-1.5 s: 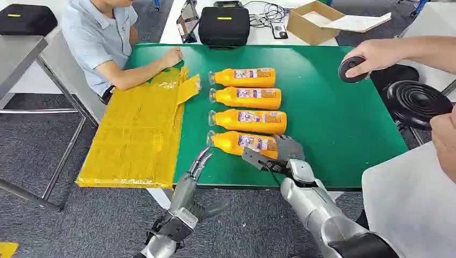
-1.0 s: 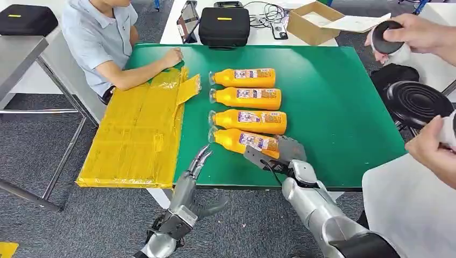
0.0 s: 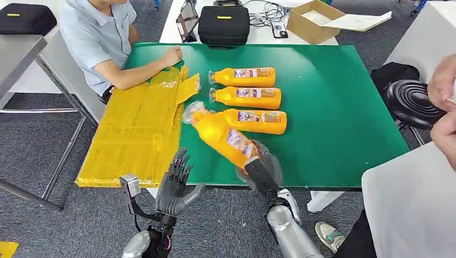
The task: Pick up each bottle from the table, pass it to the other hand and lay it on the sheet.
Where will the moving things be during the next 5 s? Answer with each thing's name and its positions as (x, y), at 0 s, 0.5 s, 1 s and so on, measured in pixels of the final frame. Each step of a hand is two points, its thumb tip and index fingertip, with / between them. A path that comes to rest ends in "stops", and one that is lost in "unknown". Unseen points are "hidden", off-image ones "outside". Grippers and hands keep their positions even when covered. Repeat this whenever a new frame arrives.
orange detergent bottle: (225, 140) (196, 152) (167, 165) (156, 168) (157, 166) (152, 160) (145, 152) (164, 152) (158, 145) (156, 148) (159, 151)
left robot hand: (204, 185)/(184, 149) (193, 179)/(179, 149) (181, 173)/(174, 150) (177, 169)/(170, 149) (178, 166)/(166, 149) (172, 162)/(152, 143) (164, 157)/(136, 136) (171, 164)/(166, 137) (169, 152)/(160, 129) (169, 154)/(162, 132) (178, 154)/(174, 132)
right robot hand: (238, 171)/(252, 140) (218, 182)/(227, 150) (197, 193)/(201, 159) (187, 202)/(190, 164) (183, 209)/(190, 166) (190, 209)/(195, 165) (200, 208)/(202, 163) (196, 212)/(189, 165) (192, 215)/(184, 171) stops
operator's left hand: (453, 114)/(438, 125) outside outside outside (432, 141)/(420, 160) (408, 118)/(386, 134) (378, 89)/(342, 102) (343, 82)/(311, 102) (324, 97)/(296, 106) (346, 92)/(314, 103) (382, 74)/(340, 87)

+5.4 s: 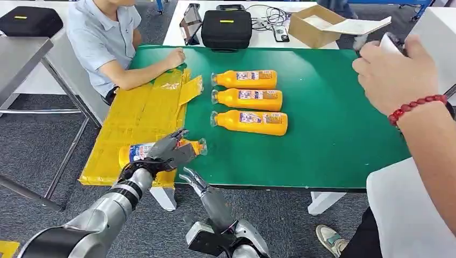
orange detergent bottle: (160, 153) (159, 153) (159, 153) (151, 125) (144, 98) (142, 84) (144, 79) (145, 74) stops
orange detergent bottle: (249, 120) (249, 120) (261, 146) (260, 150) (258, 153) (258, 154) (257, 153) (257, 153) (251, 152) (245, 152) (243, 145)
left robot hand: (191, 150)/(187, 130) (190, 143)/(168, 113) (177, 151)/(141, 113) (174, 157)/(131, 120) (171, 162)/(121, 126) (175, 164)/(124, 127) (182, 162)/(134, 123) (190, 161)/(144, 120) (188, 161)/(143, 122) (183, 162)/(138, 126) (181, 166)/(141, 135)
right robot hand: (187, 217)/(180, 175) (199, 219)/(190, 175) (209, 227)/(209, 168) (240, 206)/(247, 156) (271, 184)/(284, 144) (281, 174)/(295, 139) (275, 172)/(288, 137) (270, 169)/(281, 135) (266, 169)/(276, 138) (262, 169)/(271, 143) (262, 169)/(271, 141)
seated person's right hand: (180, 49)/(185, 56) (198, 65)/(204, 71) (230, 139)/(227, 152) (201, 116)/(200, 130) (173, 93)/(172, 107) (163, 87)/(164, 100) (167, 92)/(169, 102) (171, 97)/(174, 104) stops
operator's right hand: outside outside outside outside (383, 51)/(358, 42) (378, 55)/(357, 46) (370, 63)/(354, 53) (361, 71)/(351, 61) (388, 51)/(371, 45) (422, 24)/(397, 25) (441, 30)/(416, 36)
operator's left hand: (413, 37)/(363, 49) (453, 46)/(423, 21) (455, 96)/(433, 109) outside outside outside outside outside outside (447, 155)/(431, 171) (450, 149)/(436, 162)

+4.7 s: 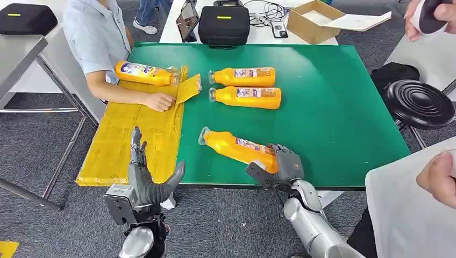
orange detergent bottle: (242, 152) (244, 140) (234, 139) (208, 154) (182, 170) (179, 167) (171, 156) (157, 133) (156, 124) (157, 130) (162, 142)
left robot hand: (182, 162)/(137, 128) (181, 169)/(144, 140) (184, 174)/(154, 147) (192, 177)/(170, 146) (200, 180)/(185, 145) (196, 175)/(179, 148) (187, 164)/(167, 142) (171, 145)/(146, 123) (165, 137)/(148, 111) (170, 139)/(164, 115) (177, 148)/(173, 128)
right robot hand: (261, 170)/(269, 145) (263, 168)/(272, 139) (255, 172)/(263, 140) (235, 183)/(238, 150) (214, 194)/(212, 160) (205, 198)/(205, 158) (198, 203)/(199, 159) (194, 207)/(194, 161) (189, 208)/(188, 163) (182, 212)/(177, 167) (181, 213)/(175, 168)
operator's right hand: (436, 13)/(407, 16) (445, 41)/(422, 50) (450, 58)/(431, 70) outside outside outside outside outside outside outside outside
operator's left hand: (447, 155)/(431, 171) (452, 146)/(439, 156) (454, 132)/(442, 140) (454, 110)/(440, 122) (454, 89)/(437, 103) (453, 122)/(432, 137) (437, 124)/(407, 140) (397, 82)/(352, 99) (363, 64)/(313, 75) (346, 66)/(309, 74) (348, 61)/(306, 78)

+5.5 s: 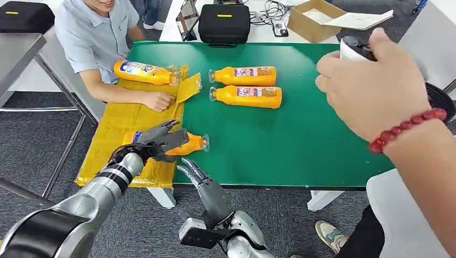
orange detergent bottle: (164, 143) (165, 143) (165, 143) (163, 143) (153, 122) (143, 91) (140, 88) stops
orange detergent bottle: (247, 97) (250, 99) (261, 116) (260, 147) (258, 148) (258, 147) (257, 147) (256, 147) (244, 140) (242, 137) (259, 119)
left robot hand: (184, 140)/(176, 121) (175, 144)/(161, 106) (159, 145)/(133, 109) (150, 151)/(111, 116) (167, 151)/(129, 113) (182, 148)/(148, 108) (190, 146)/(157, 105) (193, 146)/(162, 105) (172, 138)/(133, 111) (156, 138)/(111, 119) (157, 140)/(120, 127)
right robot hand: (181, 214)/(177, 167) (183, 218)/(183, 169) (200, 216)/(209, 165) (266, 177)/(276, 138) (275, 167)/(284, 132) (274, 163)/(283, 133) (275, 161)/(284, 133) (275, 162)/(284, 135) (263, 167)/(274, 140) (258, 166)/(271, 139) (264, 152)/(284, 128)
seated person's right hand: (172, 95)/(175, 100) (192, 79)/(195, 86) (233, 115)/(227, 129) (217, 141)/(212, 156) (185, 121)/(180, 133) (171, 90)/(169, 104) (164, 86)/(165, 99) (151, 121)/(149, 131) (151, 123)/(147, 130) (152, 119)/(150, 126) (141, 112)/(138, 118)
operator's right hand: outside outside outside (403, 37)/(380, 28) (365, 62)/(345, 56) (350, 77)/(335, 70) (344, 88)/(333, 78) (348, 73)/(336, 71) (400, 9)/(375, 16) (452, 18)/(427, 32) (453, 68)/(437, 77)
operator's left hand: (378, 31)/(321, 64) (454, 71)/(404, 75) (455, 139)/(436, 151) outside outside outside outside outside (454, 182)/(443, 194) outside outside

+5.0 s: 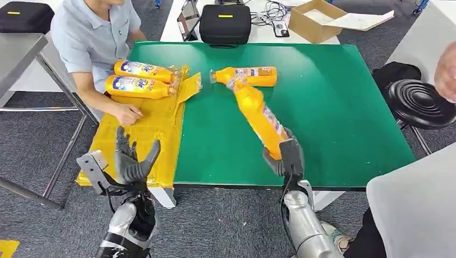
orange detergent bottle: (259, 119) (214, 133) (187, 142) (174, 148) (161, 154) (162, 153) (157, 149) (151, 144) (154, 147) (159, 148) (169, 148)
left robot hand: (157, 140)/(120, 127) (182, 160)/(158, 137) (189, 166)/(172, 140) (186, 163)/(171, 138) (182, 161)/(169, 136) (183, 160)/(172, 136) (172, 159)/(166, 131) (158, 158)/(156, 126) (159, 157)/(157, 129) (166, 154)/(162, 131) (181, 154)/(175, 129)
right robot hand: (264, 152)/(284, 128) (230, 167)/(245, 135) (208, 178)/(221, 141) (195, 188)/(208, 145) (182, 198)/(195, 149) (181, 199)/(193, 151) (213, 194)/(223, 153) (254, 188)/(261, 154) (256, 187)/(259, 156) (250, 187)/(251, 157) (249, 187)/(250, 158)
seated person's right hand: (141, 112)/(138, 118) (138, 109)/(134, 116) (136, 107)/(133, 115) (137, 107)/(133, 114) (137, 107)/(133, 114) (124, 106)/(121, 115) (118, 107)/(114, 115) stops
operator's left hand: outside outside outside outside outside (453, 134)/(427, 153) (424, 104)/(392, 117) (388, 67)/(349, 72) (353, 77)/(318, 84) (352, 84)/(317, 91) (406, 55)/(370, 61)

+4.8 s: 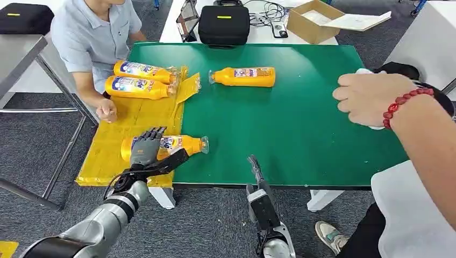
orange detergent bottle: (163, 148) (178, 149) (185, 155) (185, 155) (183, 156) (174, 155) (158, 143) (145, 118) (137, 103) stops
orange detergent bottle: (244, 76) (244, 76) (244, 76) (249, 78) (268, 97) (267, 153) (255, 150) (255, 150) (253, 150) (249, 147) (245, 145)
left robot hand: (171, 151)/(165, 128) (195, 158)/(190, 130) (196, 162)/(180, 123) (169, 149)/(127, 104) (156, 150)/(108, 113) (158, 149)/(108, 115) (168, 145)/(120, 110) (175, 143)/(130, 108) (179, 143)/(136, 107) (179, 144)/(136, 110) (178, 145)/(136, 113)
right robot hand: (249, 186)/(250, 158) (249, 187)/(250, 160) (252, 190)/(259, 161) (257, 191)/(283, 159) (275, 187)/(302, 152) (294, 175)/(308, 140) (281, 173)/(293, 136) (275, 170)/(285, 135) (269, 168)/(278, 136) (266, 169)/(275, 139) (263, 169)/(271, 141)
seated person's right hand: (115, 109)/(110, 117) (117, 110)/(113, 118) (128, 101)/(124, 109) (189, 74)/(188, 83) (249, 95)/(242, 107) (235, 145)/(231, 159) (211, 142)/(203, 155) (185, 116)/(180, 129) (163, 105)/(160, 117) (148, 118)/(144, 128) (132, 130)/(129, 139)
operator's right hand: outside outside outside outside outside (400, 36)/(379, 25) (378, 53)/(356, 43) (362, 62)/(347, 53) (365, 58)/(353, 53) (398, 35)/(383, 39) (432, 12)/(414, 24)
operator's left hand: (383, 73)/(341, 80) (442, 29)/(414, 33) outside outside outside outside outside outside outside outside outside

